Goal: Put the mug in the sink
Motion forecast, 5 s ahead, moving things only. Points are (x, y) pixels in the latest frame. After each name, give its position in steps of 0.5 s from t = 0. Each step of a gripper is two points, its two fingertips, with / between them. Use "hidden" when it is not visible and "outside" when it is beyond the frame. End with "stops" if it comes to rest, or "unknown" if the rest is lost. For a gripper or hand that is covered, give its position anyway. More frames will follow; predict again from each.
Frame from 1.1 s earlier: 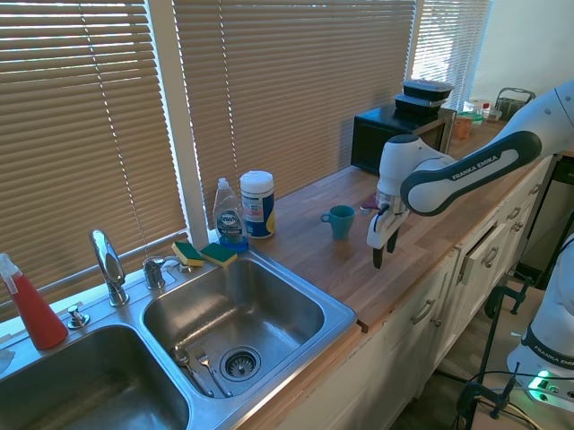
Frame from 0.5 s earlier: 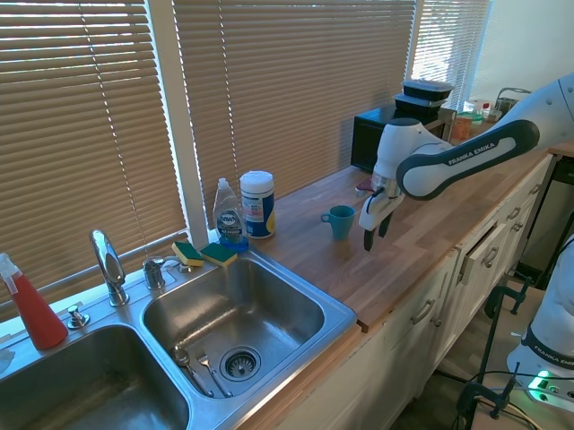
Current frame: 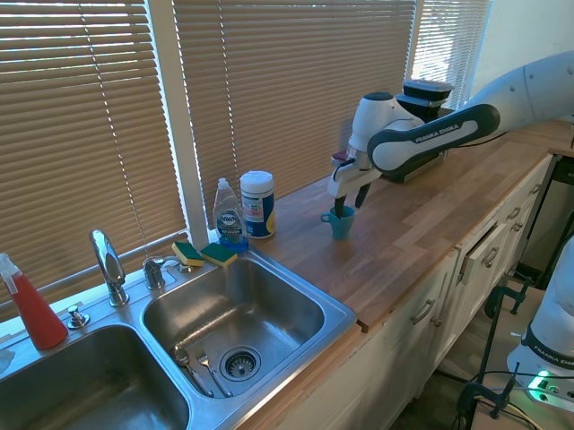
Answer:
teal mug: (340, 221) (340, 221) (340, 221) (339, 222) (338, 222) (330, 220) (305, 219) (268, 261) (254, 295) (255, 322) (253, 327)
gripper: (357, 206)/(340, 215) (342, 214)/(323, 221) (339, 226)/(319, 233) (336, 231)/(323, 236) (334, 232)/(327, 235) (323, 227)/(323, 227) (296, 225)/(296, 225) (254, 270)/(253, 271) (249, 310)/(248, 310) (252, 332)/(251, 332) (250, 338)/(249, 339)

